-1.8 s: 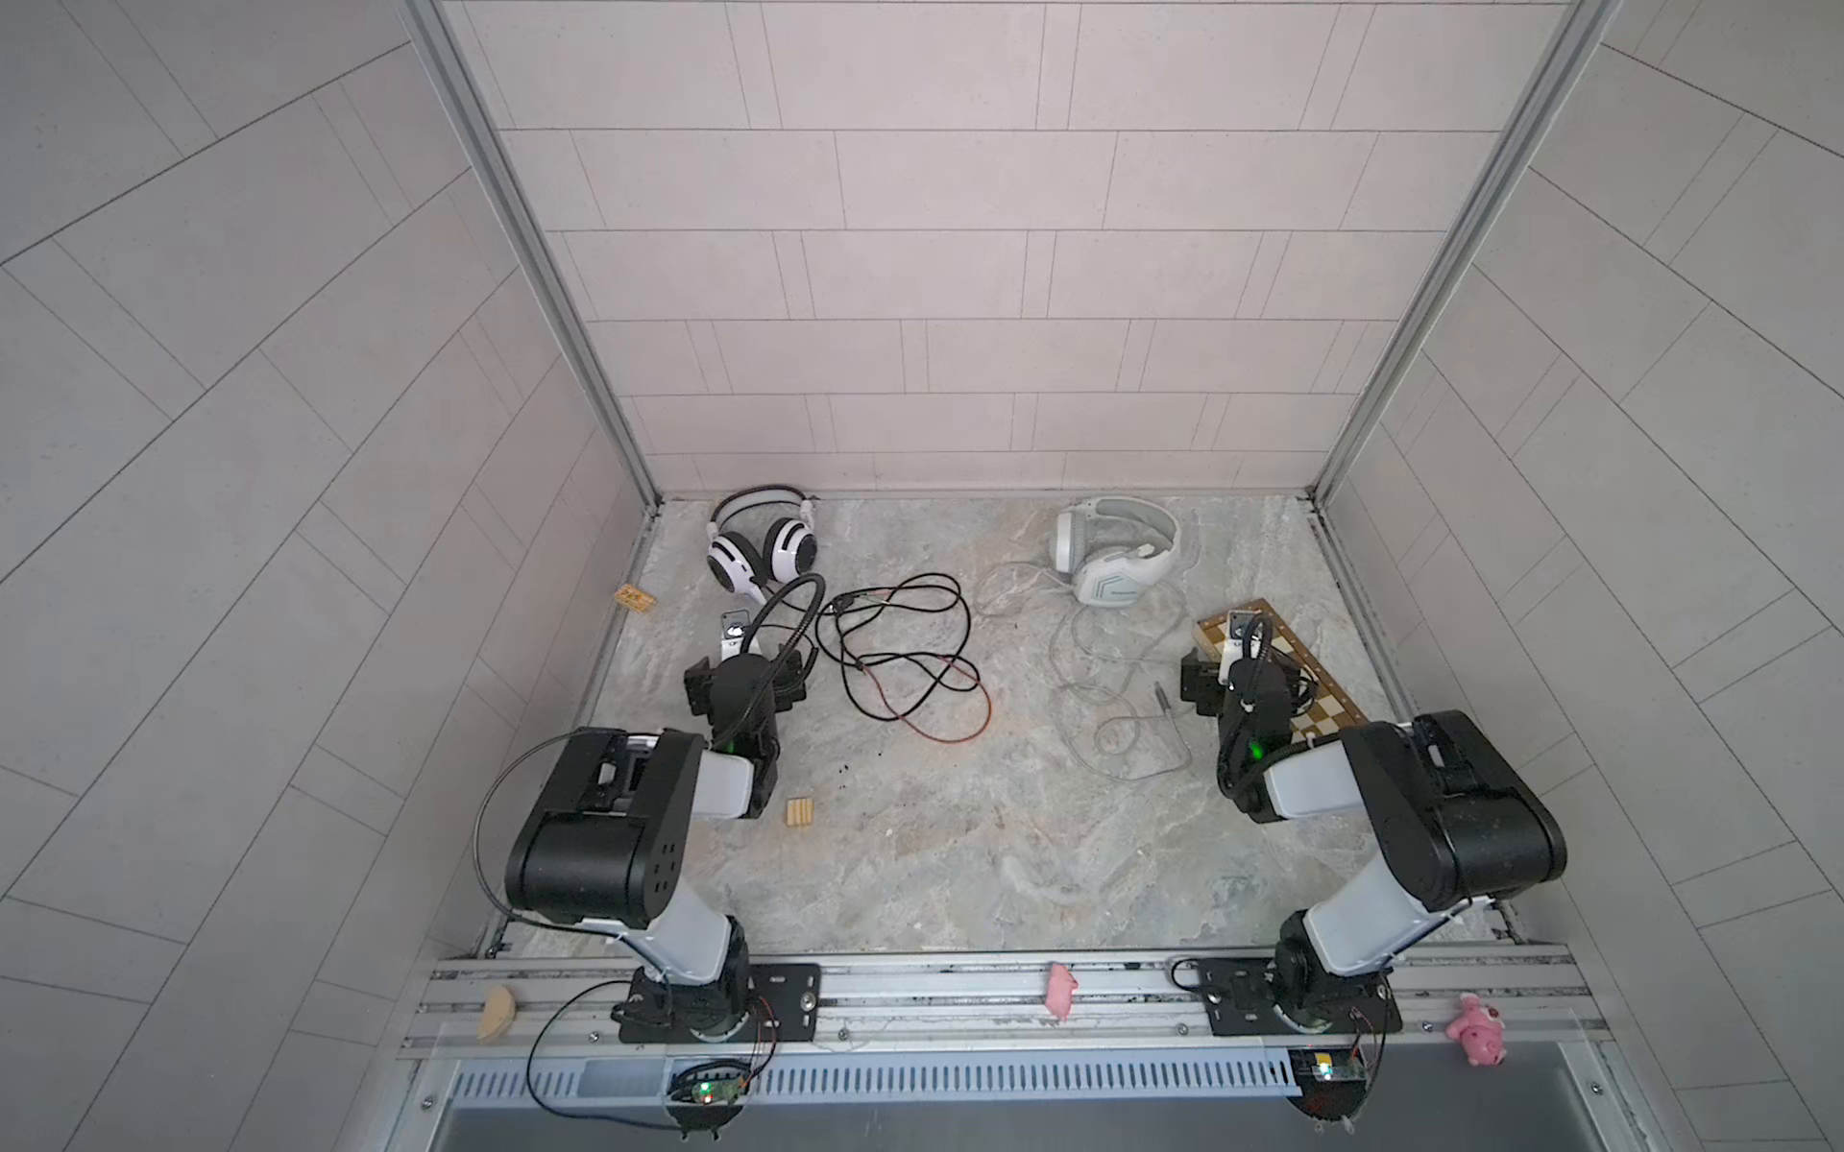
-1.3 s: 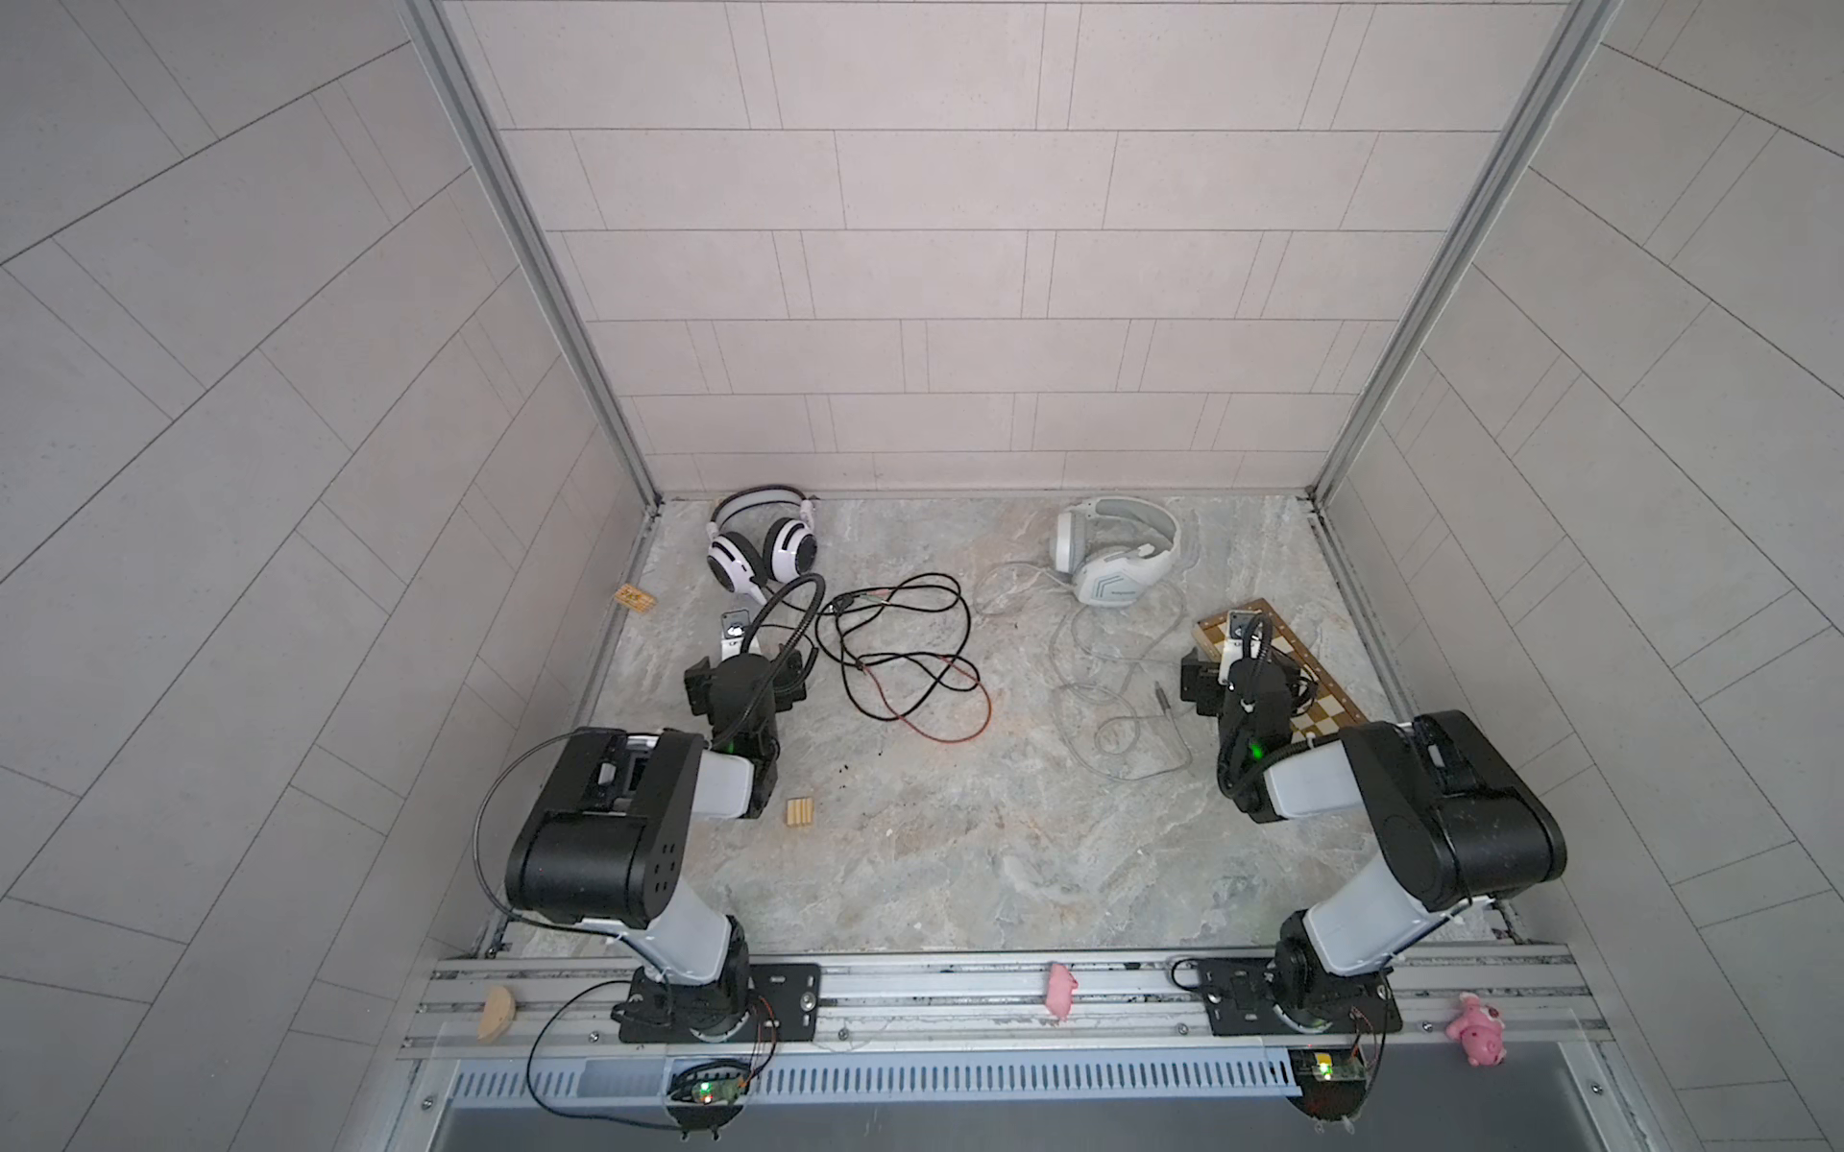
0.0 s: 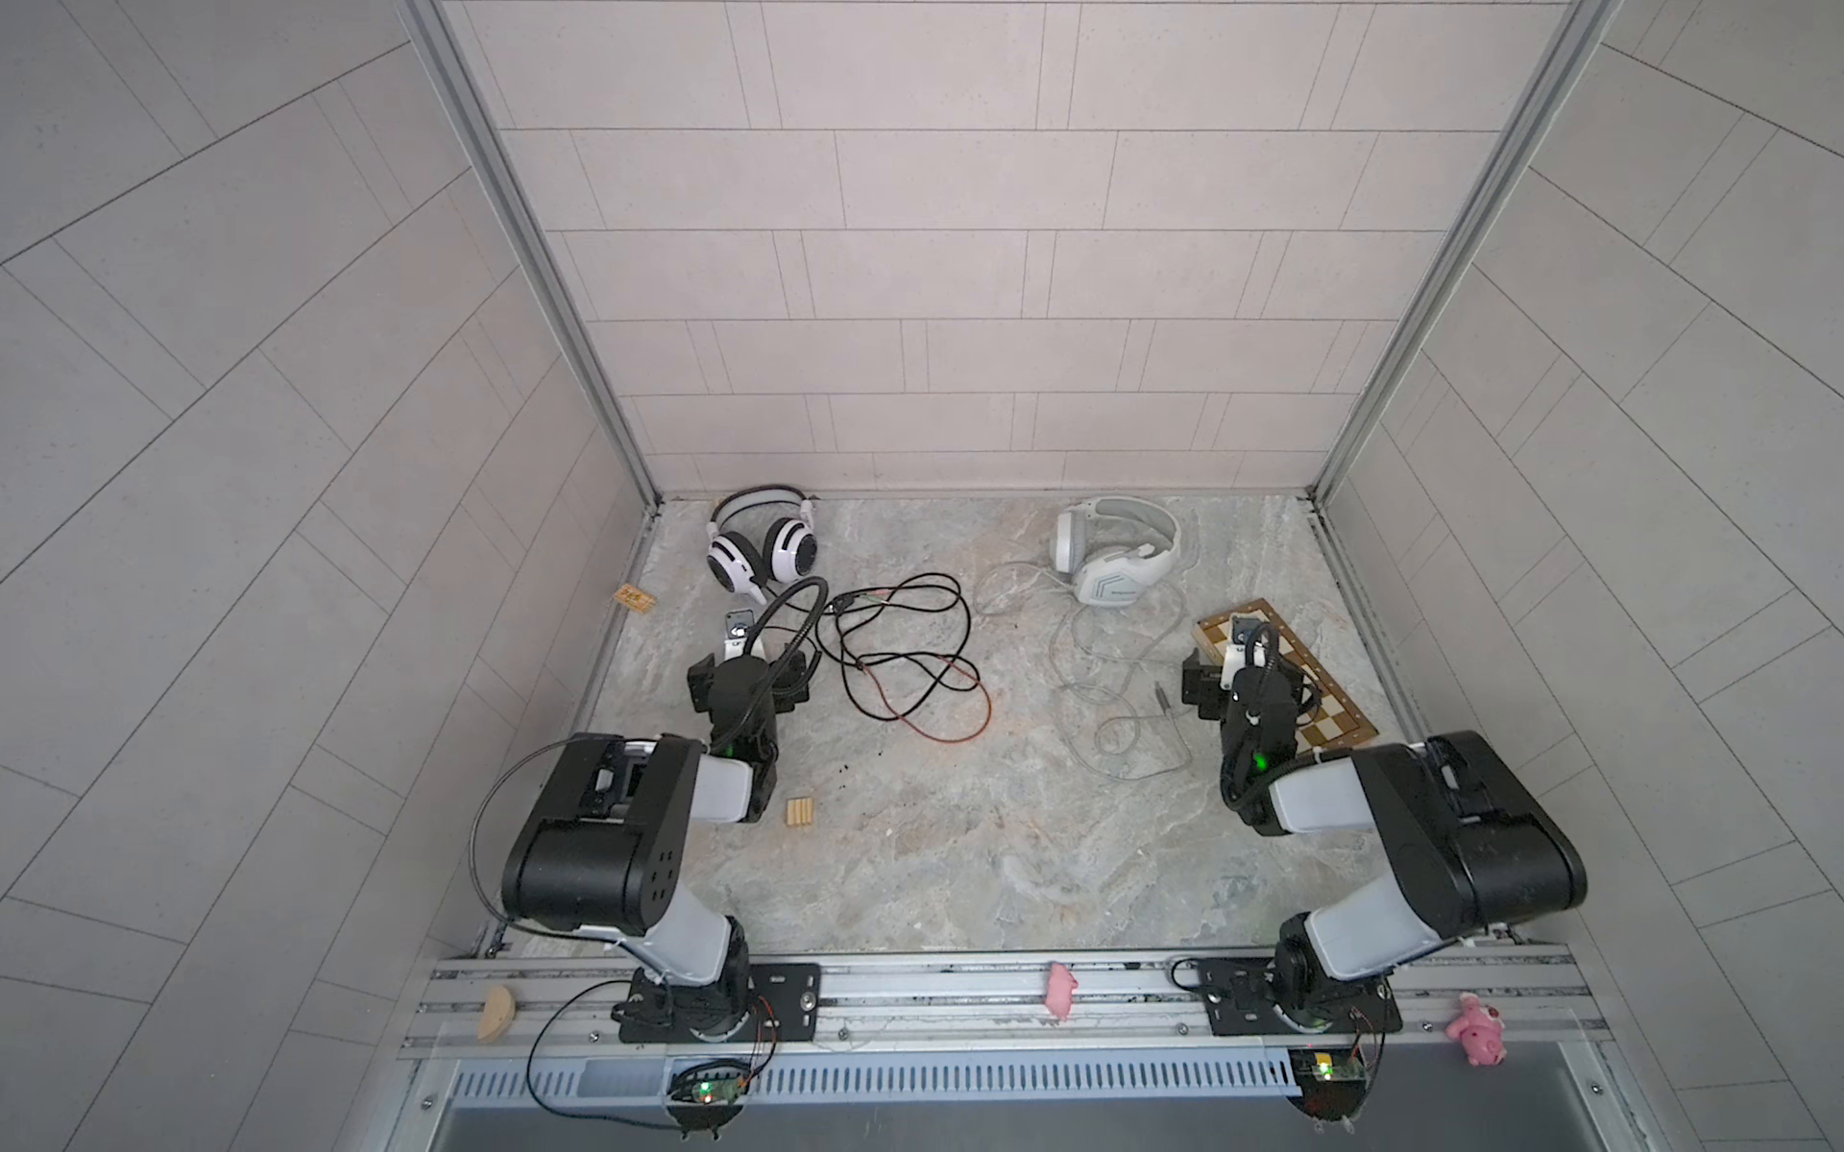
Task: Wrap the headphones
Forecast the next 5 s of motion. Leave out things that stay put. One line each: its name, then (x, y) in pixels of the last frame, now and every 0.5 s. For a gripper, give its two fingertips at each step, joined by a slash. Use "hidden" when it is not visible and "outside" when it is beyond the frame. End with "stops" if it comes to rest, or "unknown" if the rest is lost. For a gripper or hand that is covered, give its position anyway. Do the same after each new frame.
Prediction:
white headphones with cable: (1115, 550) (1115, 550) (1115, 550) (1115, 550) (1113, 551) (1109, 539) (1106, 536) (1110, 598) (1109, 643) (1084, 690) (1033, 740)
left gripper: (703, 665)/(807, 660) (712, 634)/(798, 634) (866, 650)/(897, 682) (959, 660)/(957, 711) (959, 660)/(957, 711) (959, 660)/(957, 711) (957, 662)/(954, 714) (981, 621)/(968, 673) (1026, 624)/(998, 681) (1010, 644)/(983, 707) (992, 658)/(968, 716)
right gripper: (1193, 662)/(1299, 671) (1222, 628)/(1308, 648) (1168, 576)/(1227, 598) (1141, 534)/(1182, 560) (1150, 525)/(1179, 550) (1152, 541)/(1167, 553) (1158, 550)/(1170, 562) (1167, 607)/(1178, 619) (1169, 645)/(1181, 657) (1140, 667)/(1152, 679) (1078, 696)/(1090, 706)

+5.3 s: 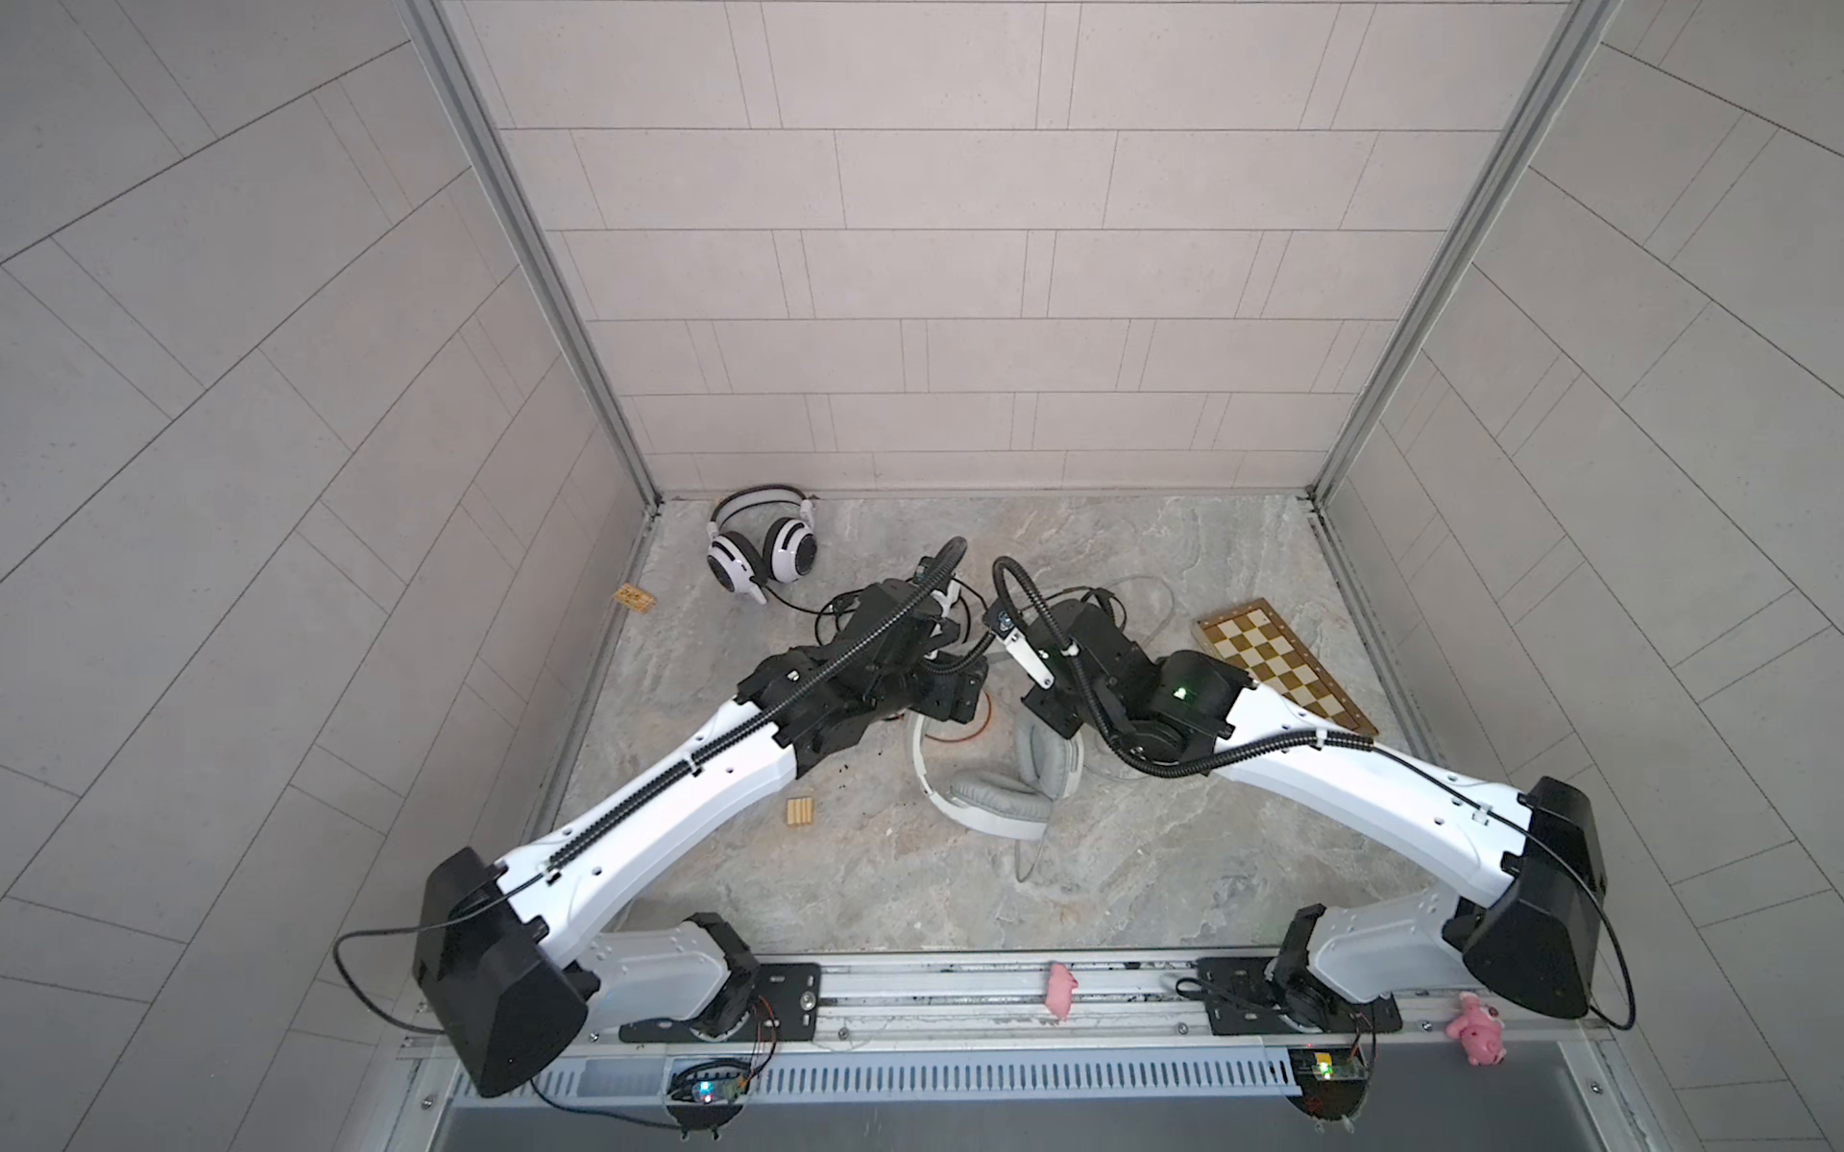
white headphones with cable: (1000, 766) (1011, 778) (971, 703) (914, 522) (914, 464) (890, 435) (849, 405) (761, 371) (817, 453) (898, 546) (927, 591)
left gripper: (988, 668)/(965, 723) (971, 691)/(933, 737) (896, 685)/(879, 706) (815, 548)/(808, 568) (813, 497)/(808, 517) (787, 465)/(784, 486) (755, 446)/(752, 469) (714, 444)/(709, 467) (758, 499)/(751, 521) (829, 557)/(819, 574) (863, 587)/(848, 598)
right gripper: (1037, 711)/(1049, 720) (1029, 708)/(1046, 723) (1043, 665)/(1069, 711) (1081, 638)/(1107, 690) (1036, 680)/(1066, 725) (1006, 692)/(1041, 732) (1002, 695)/(1032, 726) (1027, 683)/(1037, 696) (1057, 626)/(1066, 636) (1035, 648)/(1043, 659) (986, 688)/(995, 699)

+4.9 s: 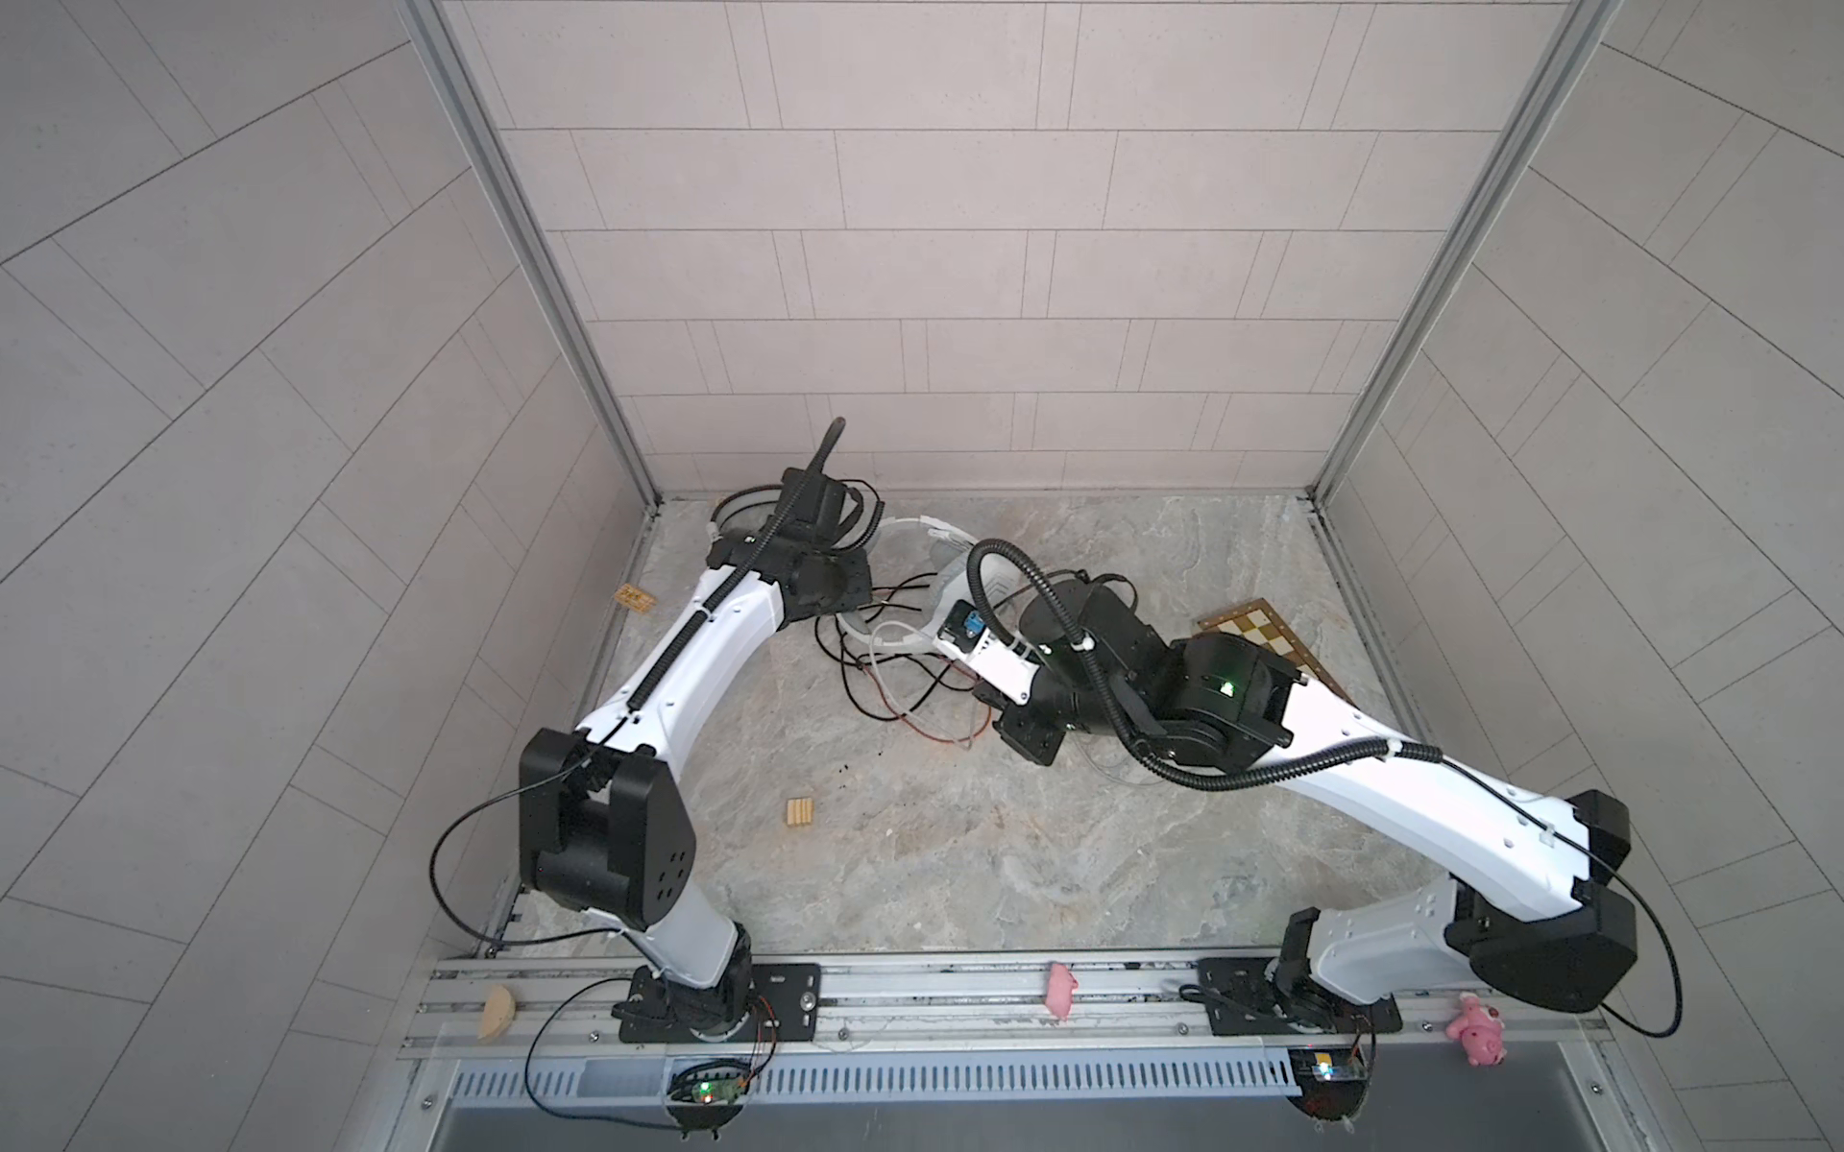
white headphones with cable: (922, 588) (957, 611) (980, 619) (1004, 642) (1026, 660) (1020, 660) (1006, 634) (997, 619) (985, 588) (934, 540) (877, 514)
left gripper: (859, 585)/(844, 596) (890, 599)/(873, 613) (913, 605)/(896, 622) (929, 619)/(910, 636) (945, 631)/(925, 648) (936, 625)/(919, 645) (913, 608)/(902, 628) (905, 593)/(896, 616) (897, 572)/(889, 595) (857, 549)/(853, 572) (807, 548)/(814, 568)
right gripper: (980, 691)/(988, 703) (1029, 665)/(1037, 677) (1052, 651)/(1060, 662) (1074, 636)/(1083, 646) (1095, 622)/(1103, 631) (1103, 619)/(1112, 628) (1080, 616)/(1089, 628) (1052, 645)/(1060, 657) (984, 676)/(993, 688) (960, 685)/(968, 696) (955, 706)/(964, 718)

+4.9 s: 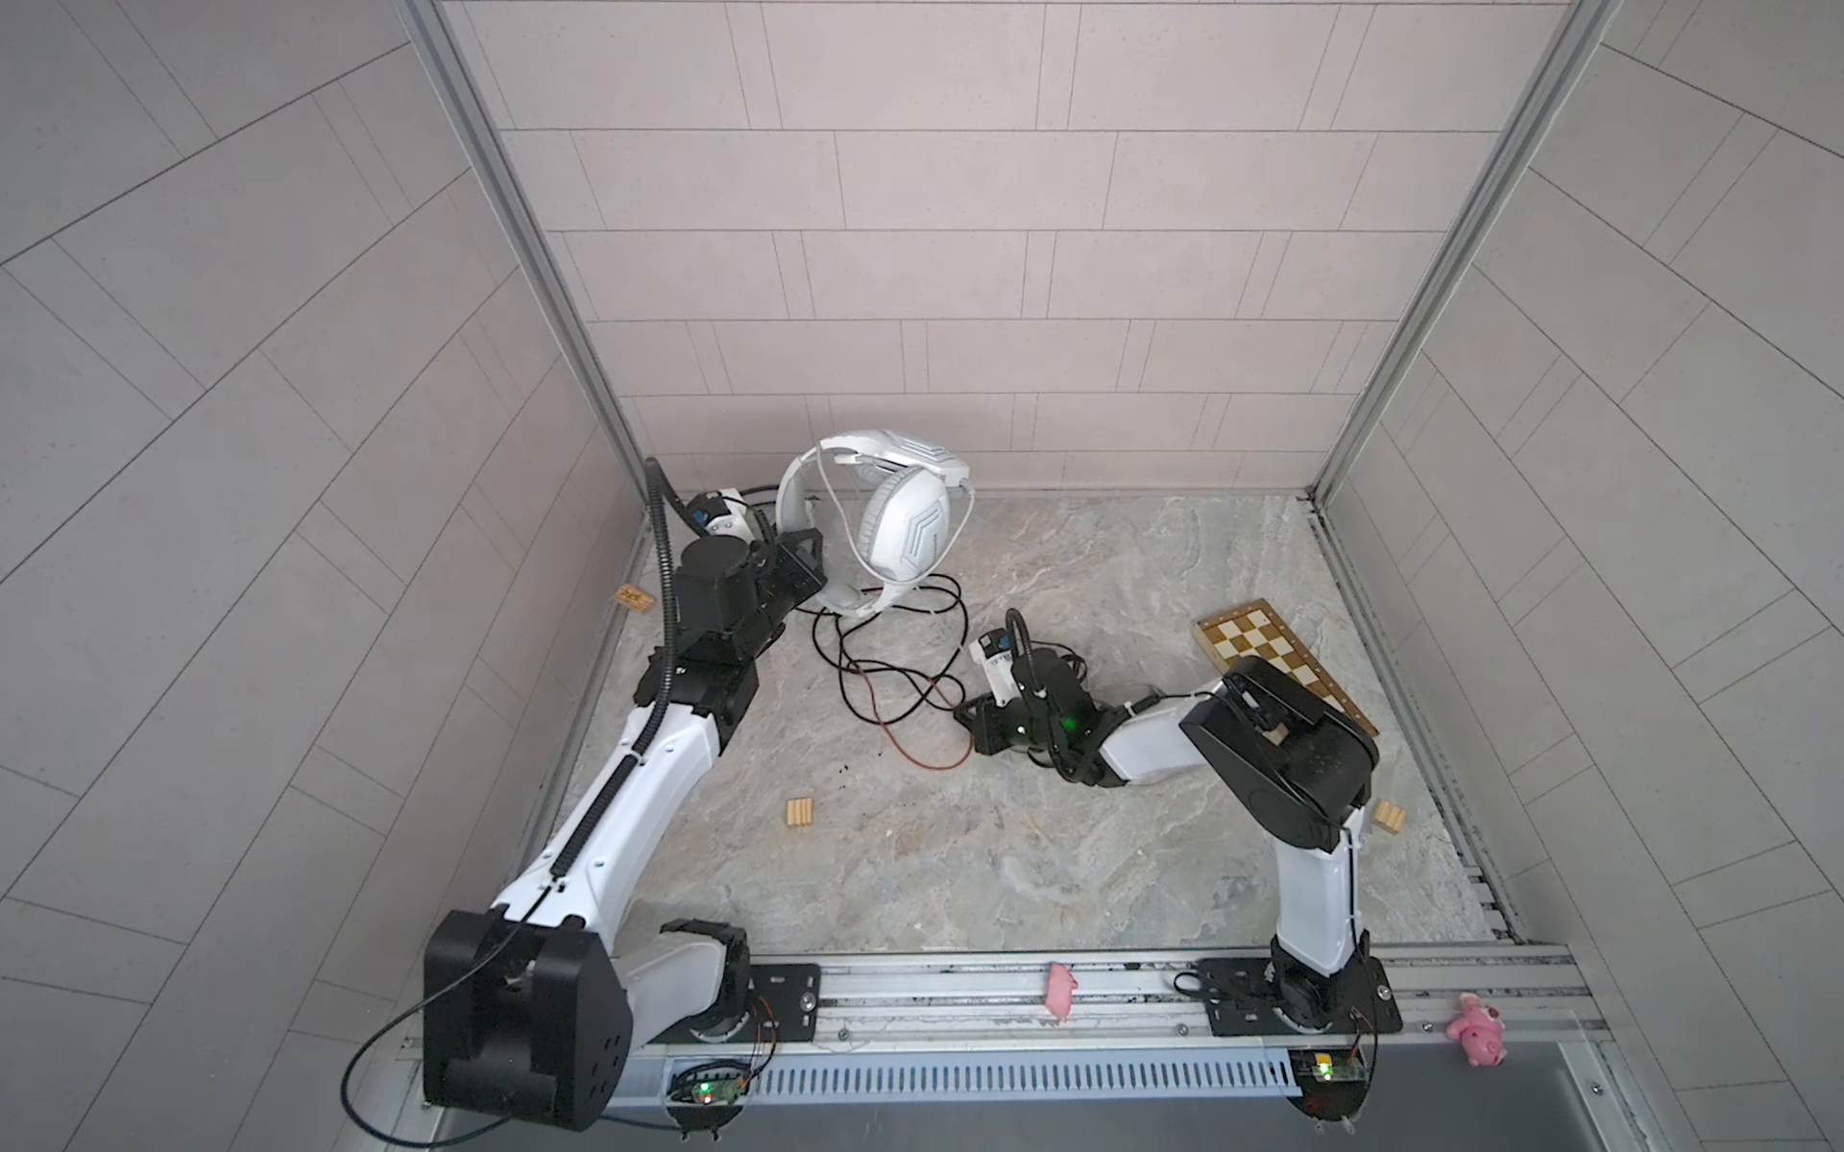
white headphones with cable: (885, 518) (830, 484) (847, 490) (850, 495) (848, 492) (847, 490) (845, 492) (837, 495) (821, 500) (826, 510) (848, 510)
left gripper: (812, 550)/(818, 570) (775, 536)/(784, 553) (792, 539)/(798, 556) (795, 541)/(801, 558) (794, 538)/(799, 555) (792, 536)/(798, 553) (790, 538)/(796, 555) (783, 540)/(788, 557) (768, 543)/(772, 561) (774, 550)/(776, 567) (794, 544)/(795, 563)
right gripper: (954, 708)/(962, 720) (962, 691)/(971, 703) (962, 711)/(971, 723) (963, 716)/(972, 725) (976, 714)/(985, 722) (987, 714)/(996, 722) (977, 746)/(985, 755) (979, 775)/(987, 784) (994, 801)/(1003, 809) (968, 834)/(977, 843) (972, 818)/(981, 826)

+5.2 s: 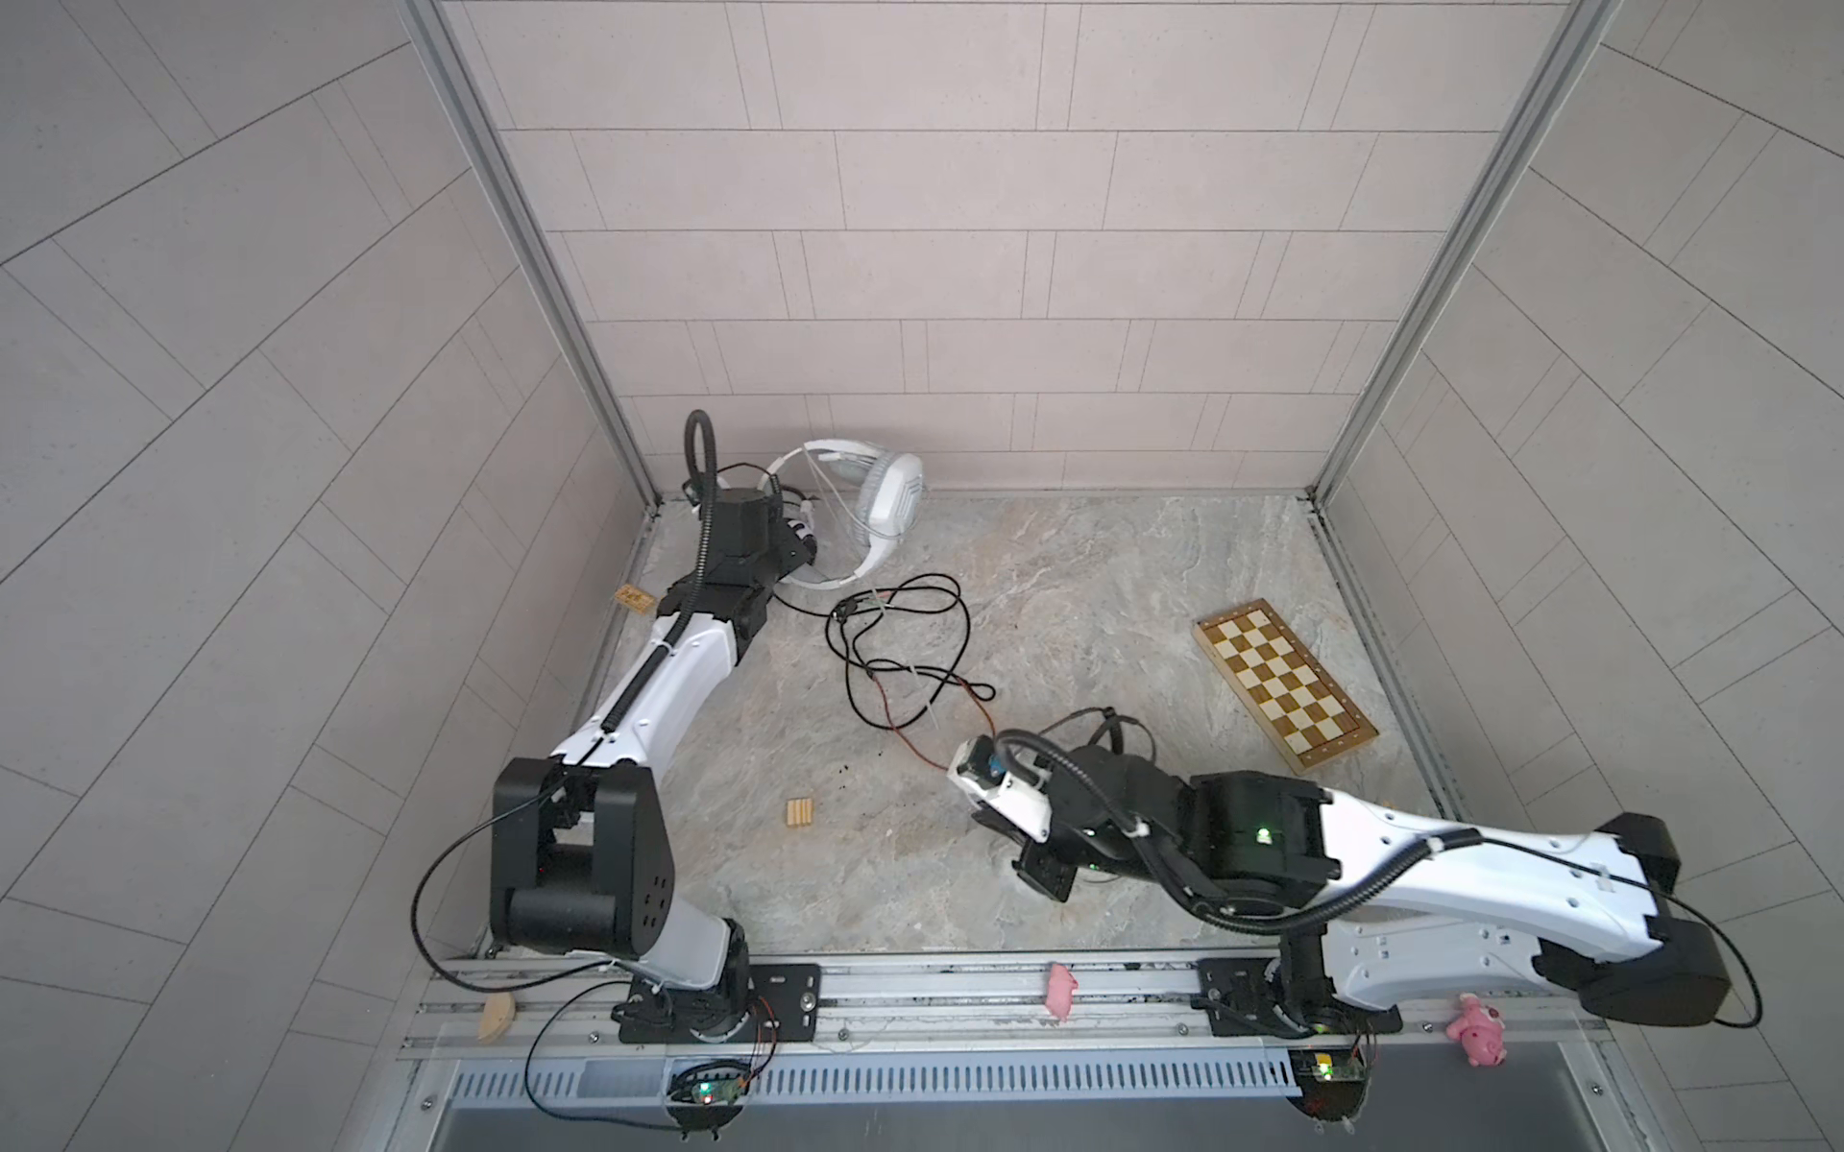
white headphones with cable: (856, 510) (1007, 606) (1049, 641) (1057, 654) (1061, 656) (1047, 627) (1034, 597) (1006, 553) (922, 450) (907, 432) (931, 449)
left gripper: (801, 541)/(801, 562) (940, 604)/(928, 622) (980, 623)/(965, 641) (984, 624)/(970, 642) (982, 617)/(968, 638) (964, 593)/(951, 615) (945, 569)/(935, 592) (918, 541)/(910, 564) (852, 498)/(853, 519) (845, 487)/(848, 507) (866, 494)/(867, 514)
right gripper: (974, 812)/(982, 821) (1077, 661)/(1086, 670) (1112, 575)/(1120, 584) (1114, 559)/(1122, 567) (1105, 563)/(1114, 572) (1072, 601)/(1080, 609) (1038, 638)/(1047, 647) (1008, 675)/(1016, 684) (989, 710)/(998, 719) (1007, 748)/(1015, 757) (1022, 799)/(1031, 808)

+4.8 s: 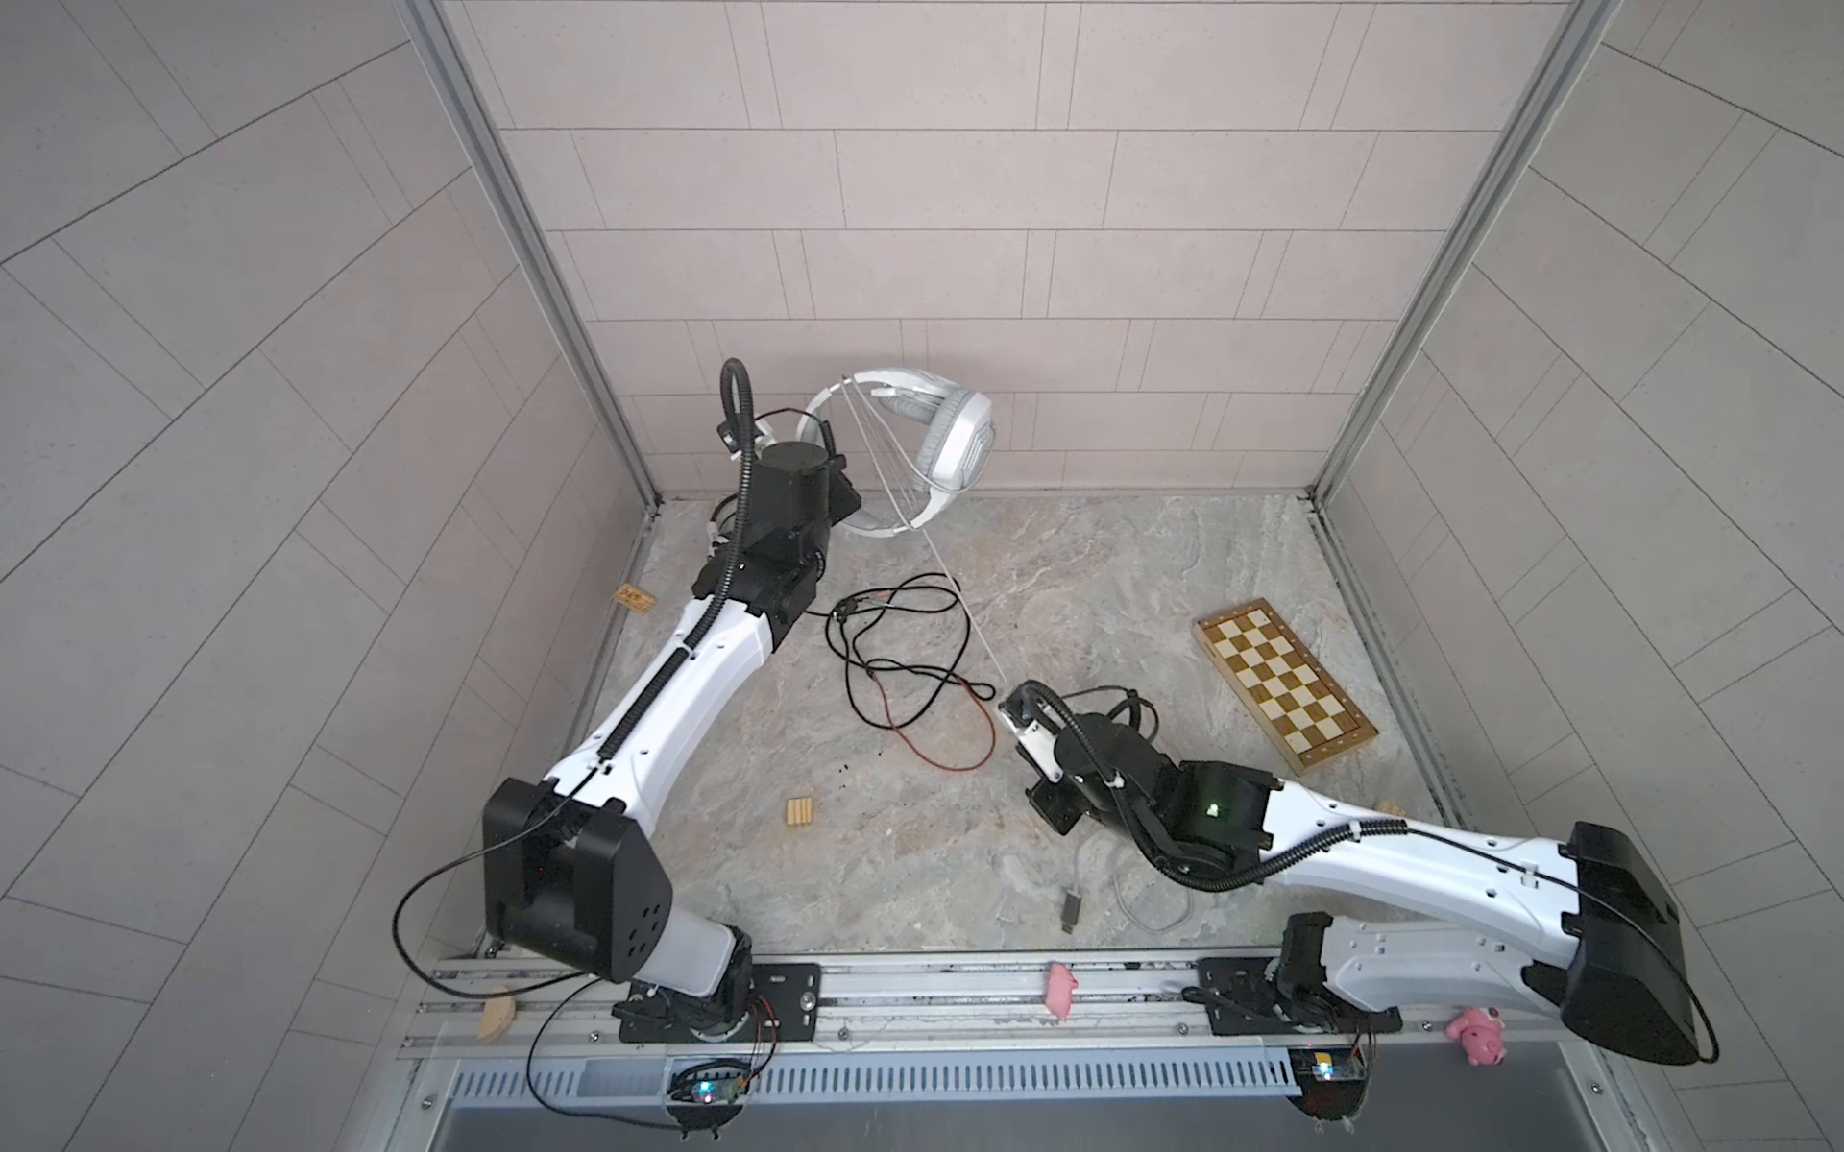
white headphones with cable: (911, 441) (962, 461) (1019, 543) (1075, 625) (1078, 632) (1073, 638) (1085, 636) (1088, 620) (1026, 541) (951, 513) (876, 492)
left gripper: (847, 492)/(850, 513) (893, 495)/(893, 516) (949, 547)/(942, 567) (1006, 599)/(991, 619) (1001, 606)/(984, 626) (993, 608)/(976, 628) (1001, 592)/(985, 614) (1001, 570)/(987, 593) (936, 521)/(931, 544) (864, 521)/(864, 544) (815, 544)/(821, 564)
right gripper: (1026, 786)/(1034, 795) (1017, 818)/(1026, 827) (1063, 681)/(1072, 690) (1109, 544)/(1118, 553) (1087, 528)/(1096, 537) (1081, 520)/(1090, 529) (1073, 547)/(1081, 556) (1046, 588)/(1055, 597) (1011, 642)/(1020, 651) (1017, 677)/(1026, 685) (968, 743)/(977, 752)

